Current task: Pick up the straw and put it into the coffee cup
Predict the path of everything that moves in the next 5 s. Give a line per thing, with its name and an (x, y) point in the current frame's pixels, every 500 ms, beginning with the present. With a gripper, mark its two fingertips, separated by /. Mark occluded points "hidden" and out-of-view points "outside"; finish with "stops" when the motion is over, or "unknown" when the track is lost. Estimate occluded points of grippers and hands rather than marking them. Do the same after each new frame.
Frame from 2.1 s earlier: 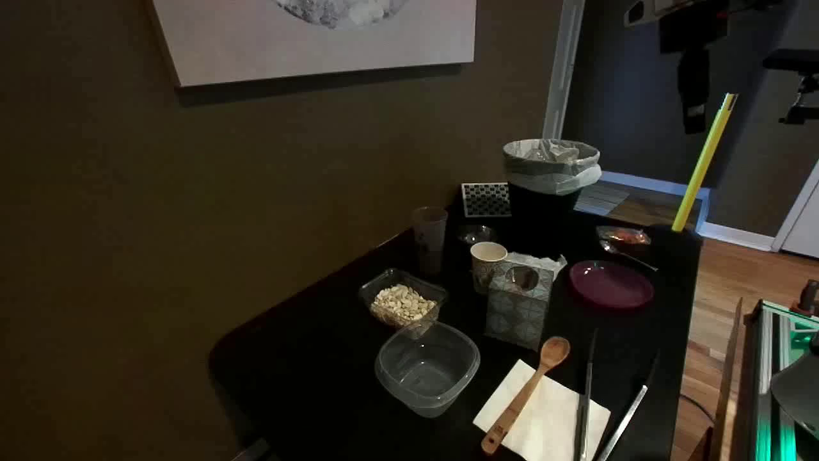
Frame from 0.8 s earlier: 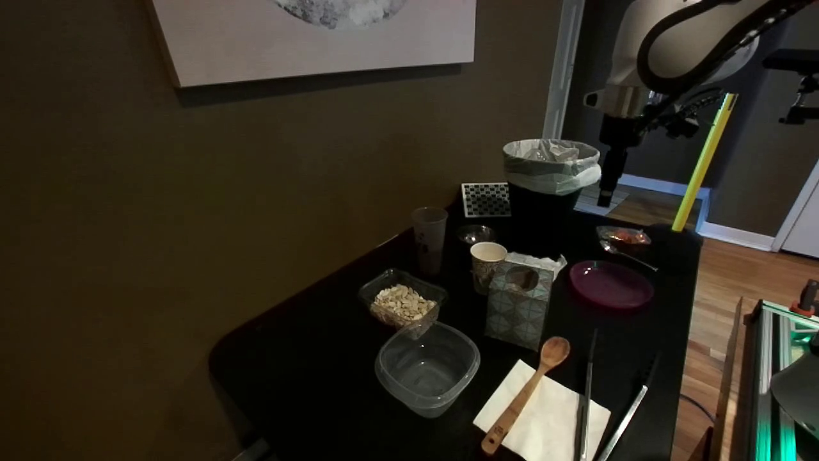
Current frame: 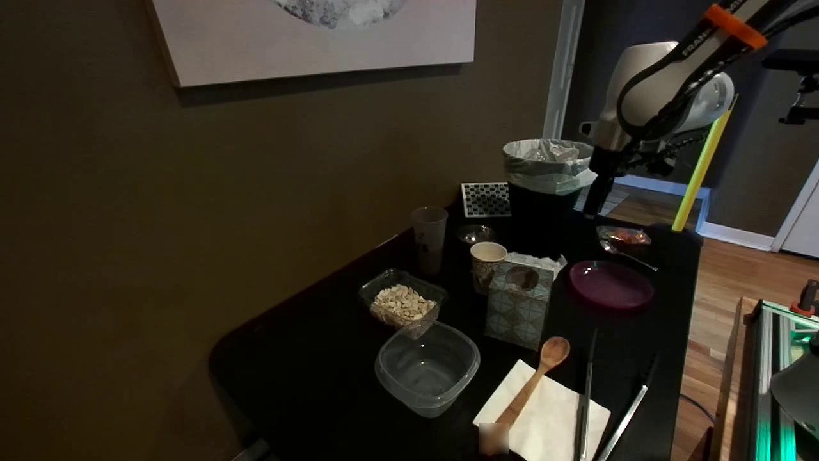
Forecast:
gripper: (594, 211)/(586, 227) (571, 234)/(568, 249) (560, 248)/(559, 263) (559, 248)/(556, 263) (554, 254)/(547, 267) (547, 271)/(538, 282) (547, 269)/(536, 282) (547, 262)/(536, 276) (534, 252)/(523, 267) (523, 264)/(515, 280) (519, 274)/(515, 291)

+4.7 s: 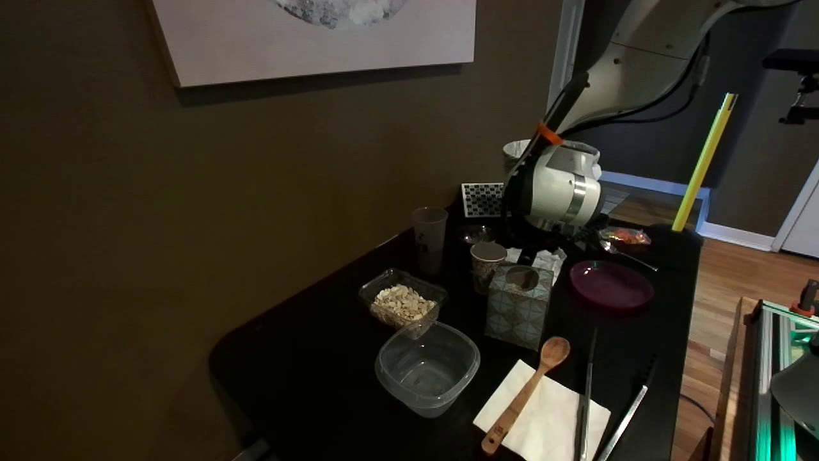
blue straw: hidden hidden hidden hidden hidden hidden (486, 211) (492, 202) (509, 196) (530, 206) (539, 217)
gripper: (520, 270)/(514, 287) (520, 279)/(517, 293) (521, 281)/(519, 292) (521, 285)/(520, 287) (524, 278)/(524, 280) (520, 251)/(519, 252) (500, 222)/(499, 223) (502, 213)/(500, 215) (526, 204)/(525, 206) (559, 207)/(559, 210) (558, 211)/(560, 214)

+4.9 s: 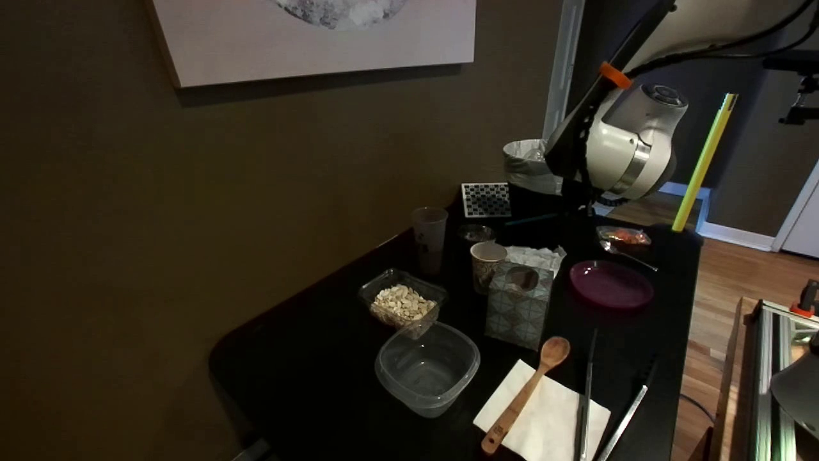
blue straw: (540, 218) (530, 214) (525, 213) (529, 220) (531, 232) (521, 233) (511, 230) (503, 247) hidden hidden hidden
gripper: (560, 212)/(561, 215) (549, 201)/(550, 204) (546, 200)/(548, 203) (546, 207)/(548, 209) (547, 215)/(550, 217) (539, 207)/(542, 210) (533, 200)/(535, 202) (524, 212)/(527, 214) (515, 223)/(517, 225) (507, 228)/(510, 230) (497, 226)/(515, 236)

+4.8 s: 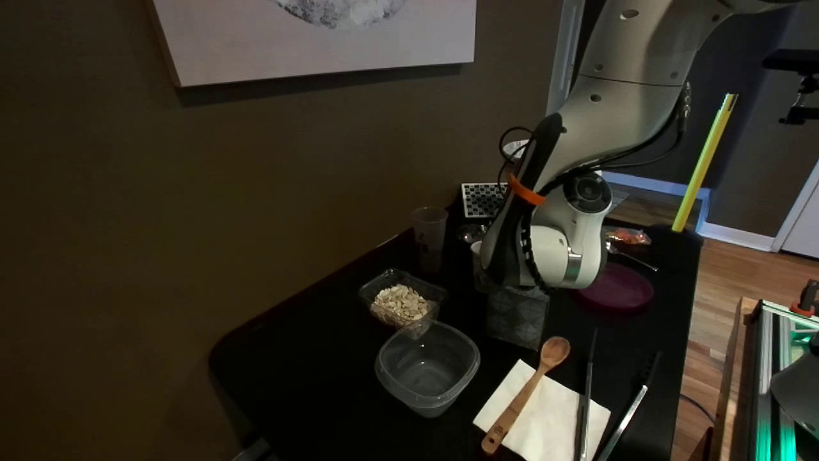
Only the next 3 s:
gripper: (500, 228)/(513, 235) (492, 219)/(520, 234) (505, 196)/(534, 217) (524, 175)/(546, 204) (532, 154)/(542, 184) (526, 166)/(530, 193) (521, 172)/(522, 191)

